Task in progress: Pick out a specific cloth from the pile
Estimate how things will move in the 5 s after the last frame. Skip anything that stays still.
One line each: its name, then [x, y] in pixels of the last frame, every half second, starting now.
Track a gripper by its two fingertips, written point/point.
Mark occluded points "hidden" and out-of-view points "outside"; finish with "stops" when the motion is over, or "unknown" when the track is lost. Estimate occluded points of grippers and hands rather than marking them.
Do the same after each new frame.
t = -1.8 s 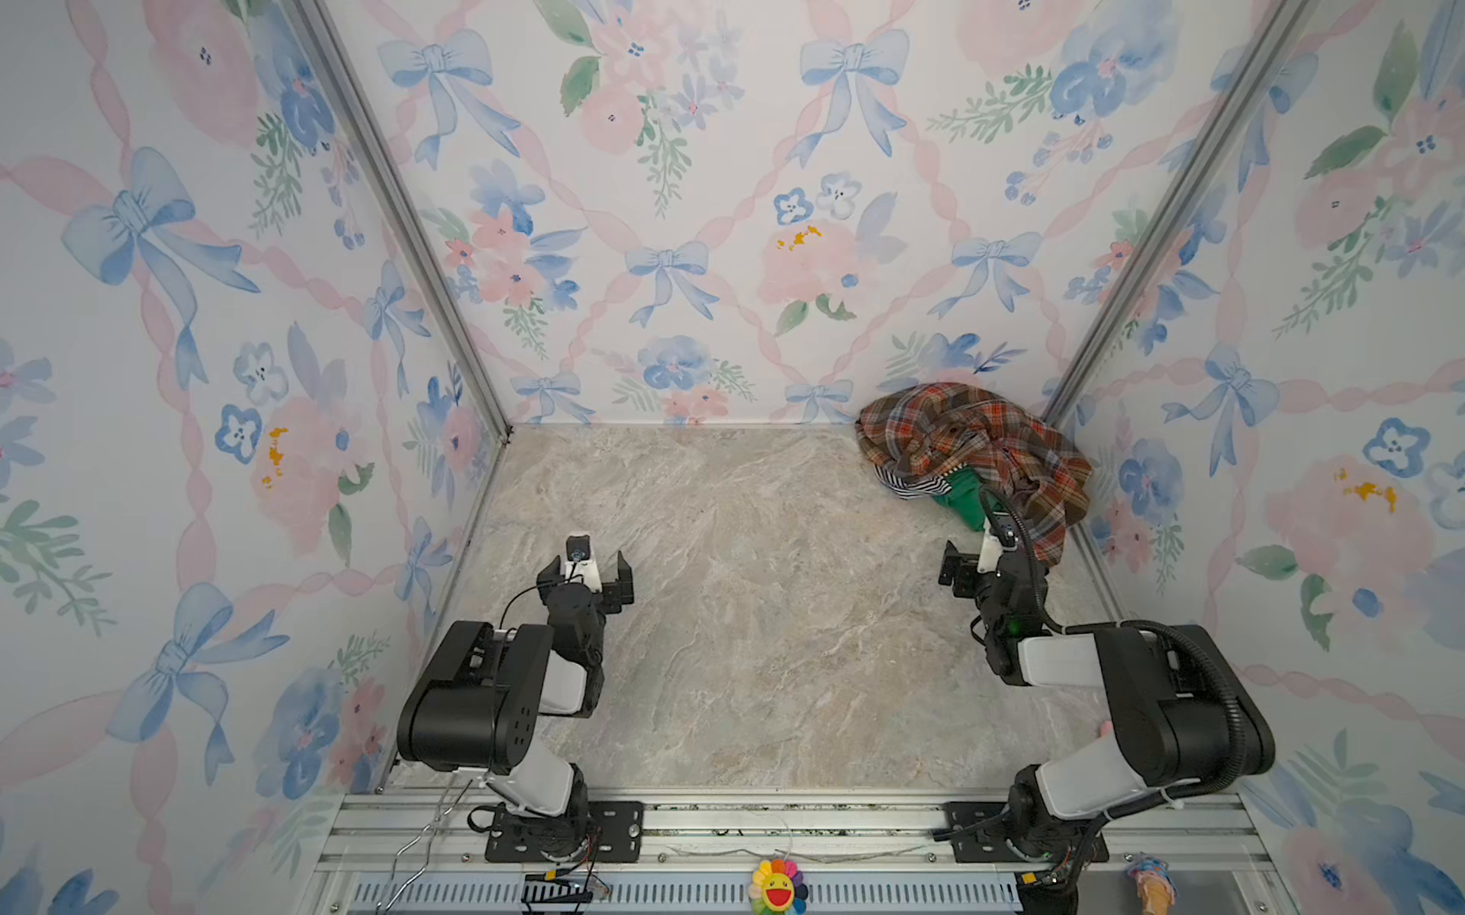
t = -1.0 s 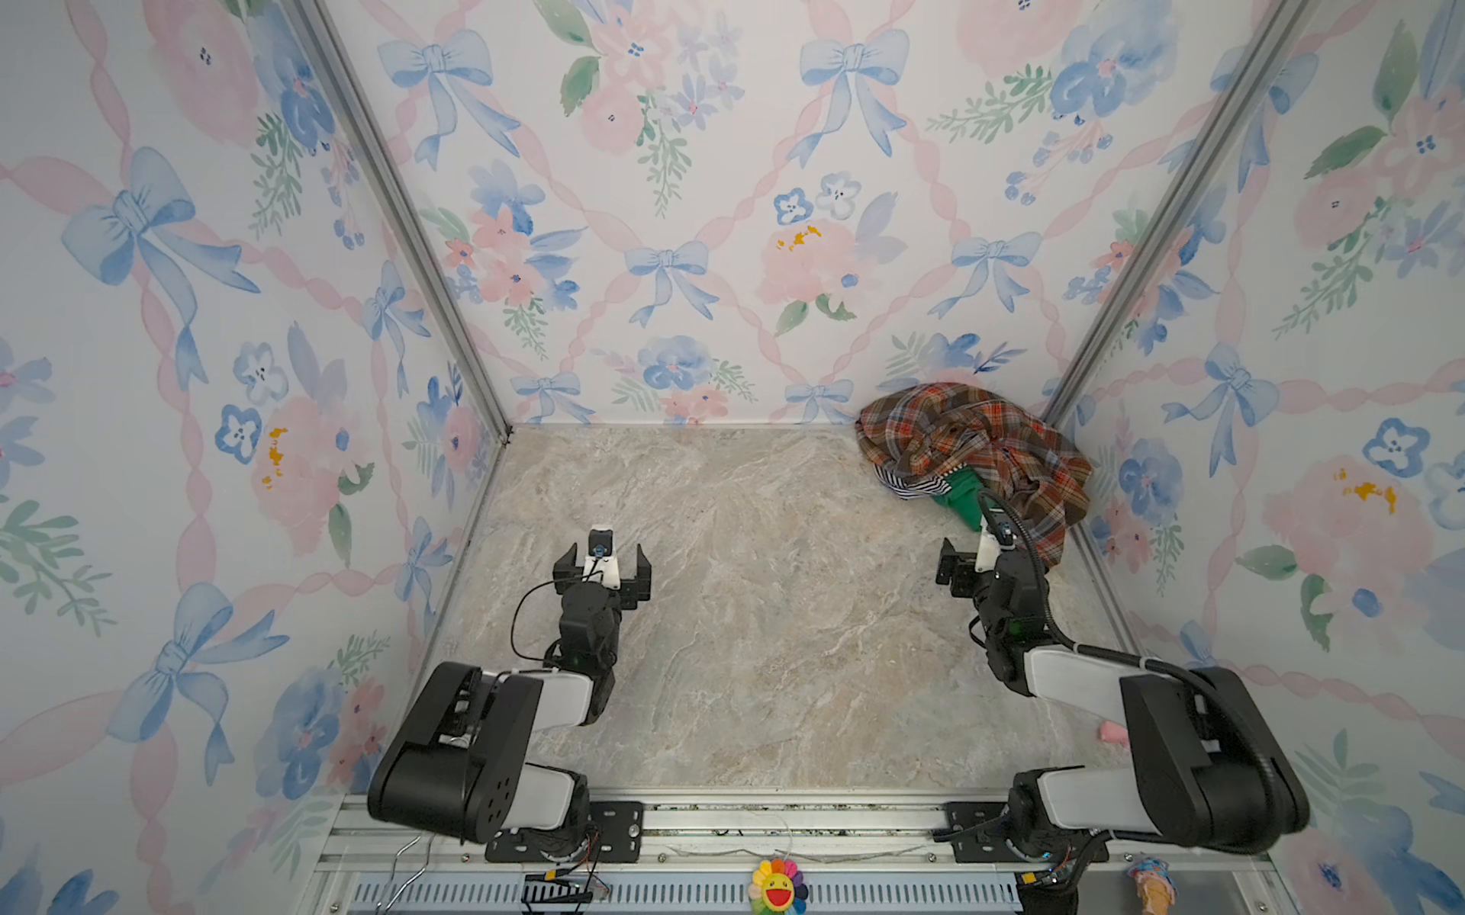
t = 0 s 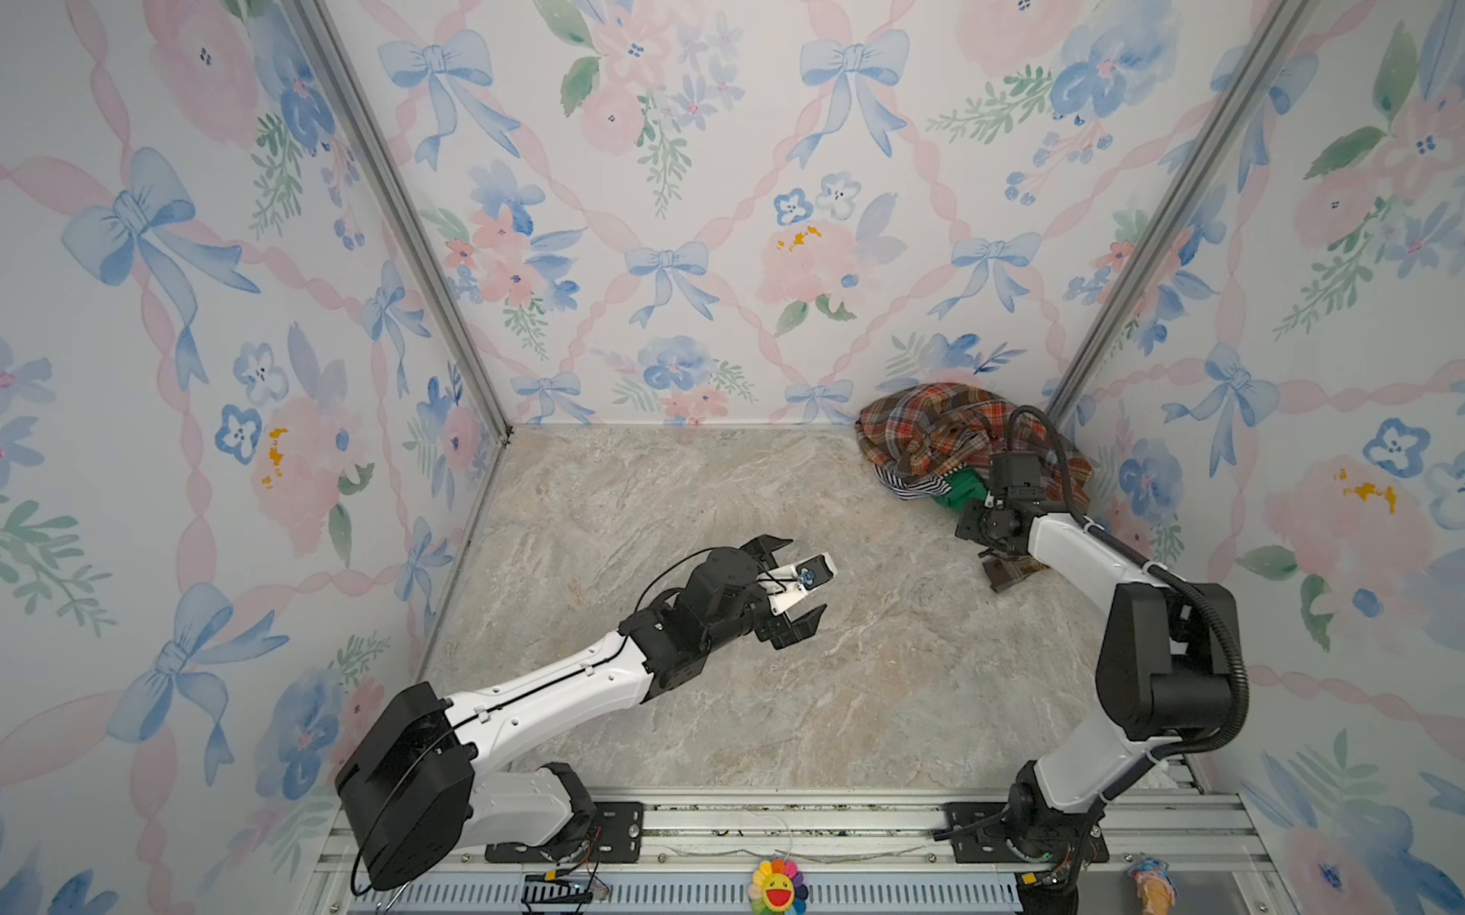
green cloth: [964, 494] [964, 494] [964, 494] [964, 494] [1000, 380] [892, 430] [801, 524] [792, 543] [782, 536] [768, 525] [743, 500]
robot's left gripper: [792, 544]/[822, 604] [786, 538]/[818, 596] [782, 536]/[812, 593] [778, 533]/[810, 590] [775, 528]/[808, 584] [695, 469]/[749, 513] [649, 455]/[708, 489] [686, 497]/[715, 511] [698, 535]/[722, 543] [705, 519]/[706, 520] [672, 314]/[673, 314]
robot's right gripper: [966, 523]/[999, 532] [979, 516]/[1001, 526] [974, 508]/[991, 516] [985, 505]/[986, 505] [1055, 297]/[1057, 297] [894, 236]/[895, 237] [780, 417]/[791, 424] [835, 495]/[879, 502] [788, 619]/[837, 604] [777, 616]/[826, 601] [786, 599]/[835, 586]

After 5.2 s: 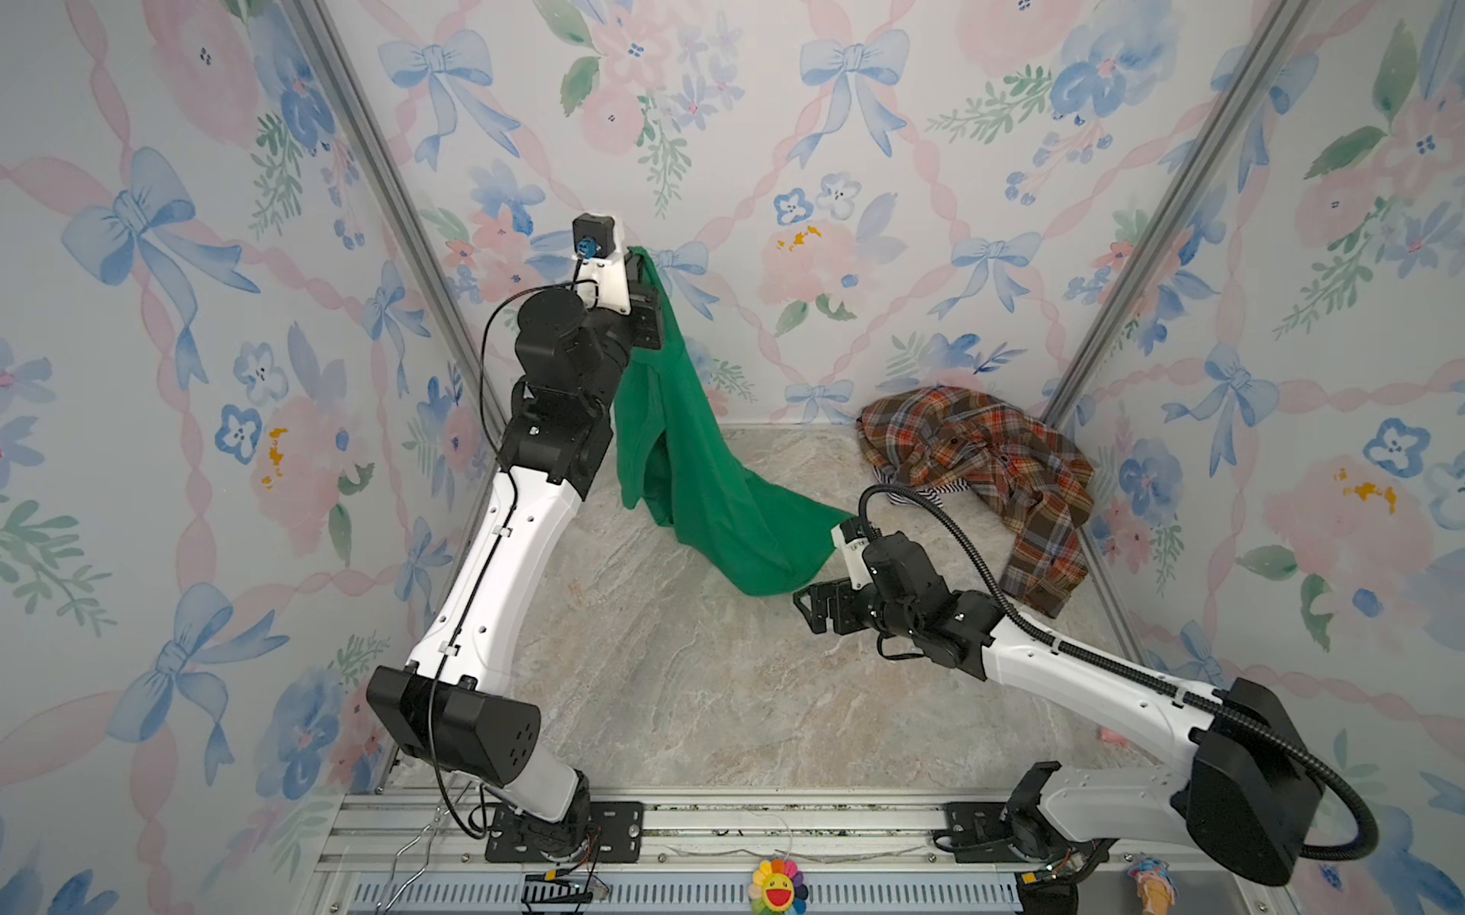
green cloth: [714, 467] [618, 419] [602, 460] [635, 500] [635, 542] [656, 546] [659, 553] [652, 558] stops
robot's left gripper: [635, 255]/[636, 255] [519, 119]/[521, 119] [586, 242]/[588, 242] [529, 334]/[531, 334] [561, 386]/[562, 386] [708, 469]/[709, 469] [664, 493]/[665, 493] [611, 536]/[613, 536] [640, 496]/[694, 520] [678, 533]/[713, 568] [682, 542]/[713, 568]
robot's right gripper: [796, 597]/[845, 586] [797, 597]/[845, 587] [793, 596]/[841, 587] [768, 611]/[814, 600] [763, 610]/[809, 598] [756, 620]/[802, 608] [753, 622]/[799, 609] [752, 624]/[798, 612] [755, 618]/[801, 605] [767, 616]/[813, 603] [784, 614]/[830, 604]

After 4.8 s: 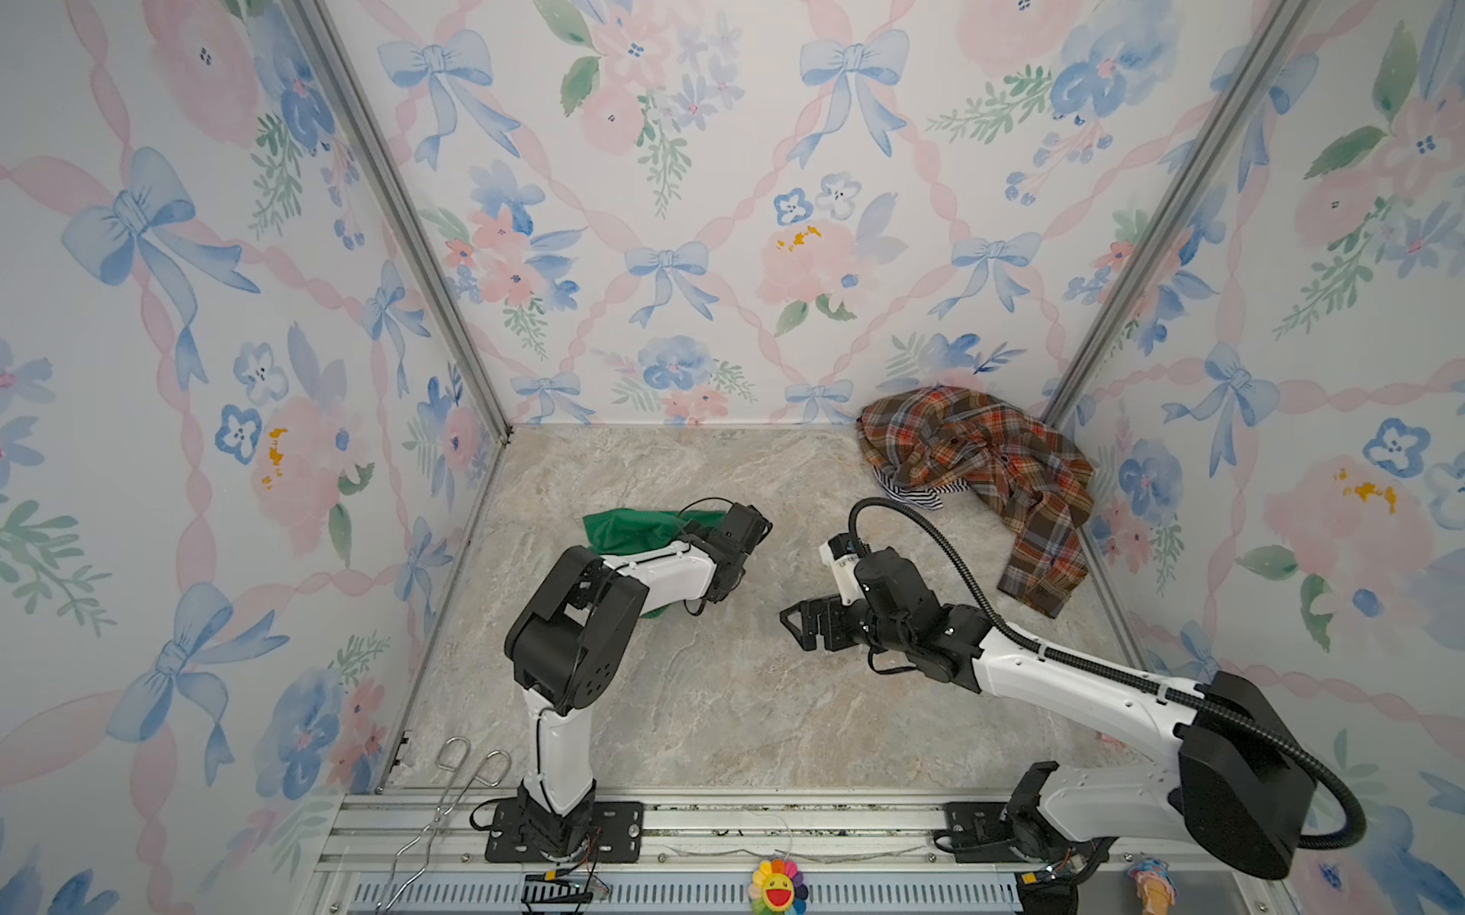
green cloth: [648, 554] [639, 554] [661, 562] [665, 571] [648, 565] [640, 559] [637, 566] [634, 561] [631, 544] [637, 479] [638, 470]
robot's left gripper: [682, 538]/[715, 570] [676, 551]/[690, 558] [689, 522]/[691, 522] [657, 575]/[658, 575] [634, 548]/[640, 545] [598, 502]/[651, 499] [630, 528]/[671, 563] [614, 546]/[657, 572] [638, 548]/[641, 549] [634, 500]/[640, 500] [618, 484]/[623, 483]

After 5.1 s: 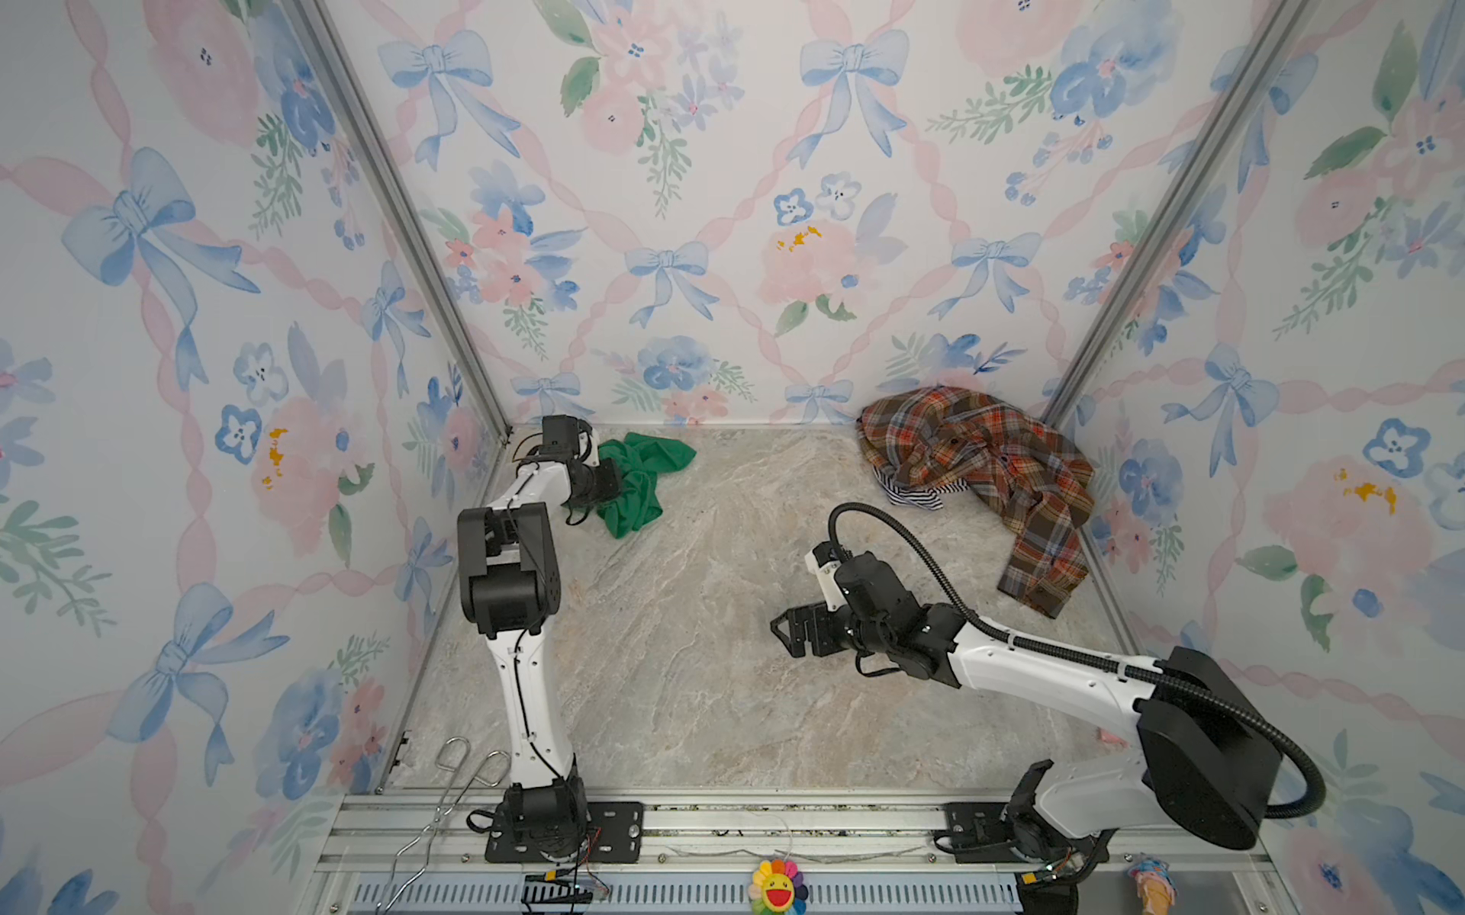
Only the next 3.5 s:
robot's left gripper: [617, 488]/[621, 486] [603, 493]/[618, 489] [576, 462]/[625, 455] [579, 467]/[628, 461] [524, 552]/[585, 535] [547, 579]/[604, 568] [563, 556]/[620, 551] [563, 556]/[620, 552]
robot's right gripper: [772, 626]/[818, 614] [766, 633]/[812, 620] [765, 632]/[811, 619] [768, 625]/[815, 612] [916, 531]/[966, 541] [991, 579]/[1051, 598] [974, 576]/[1034, 589] [945, 550]/[1003, 554]

